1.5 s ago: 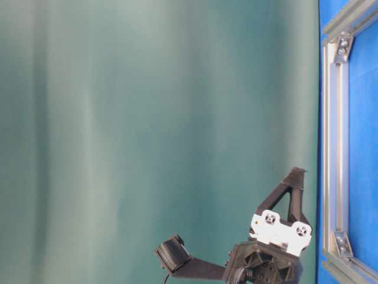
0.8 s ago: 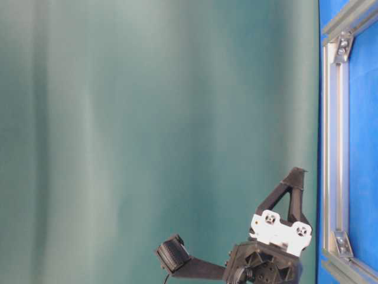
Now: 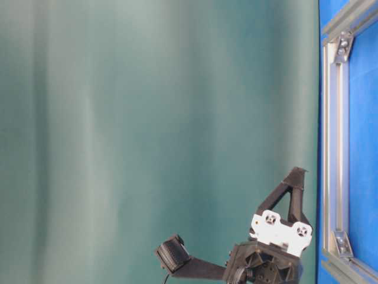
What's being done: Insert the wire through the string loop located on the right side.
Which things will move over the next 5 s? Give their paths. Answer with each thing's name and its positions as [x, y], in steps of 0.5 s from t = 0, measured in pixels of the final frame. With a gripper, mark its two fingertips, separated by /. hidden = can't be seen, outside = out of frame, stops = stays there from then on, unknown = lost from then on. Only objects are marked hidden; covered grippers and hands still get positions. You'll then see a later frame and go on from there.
left gripper: [302, 169]/[302, 169] [325, 165]/[325, 165] [367, 162]/[367, 162] [354, 87]/[354, 87] [341, 11]/[341, 11] [344, 9]/[341, 13] [358, 0]/[345, 24] outside outside outside outside

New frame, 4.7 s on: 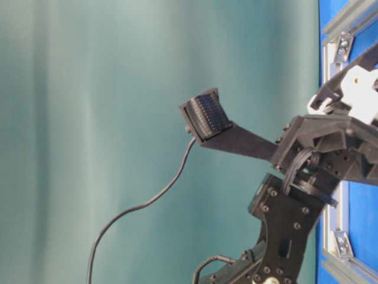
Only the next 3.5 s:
black wire: hidden hidden hidden [369, 106] [372, 190] hidden hidden hidden

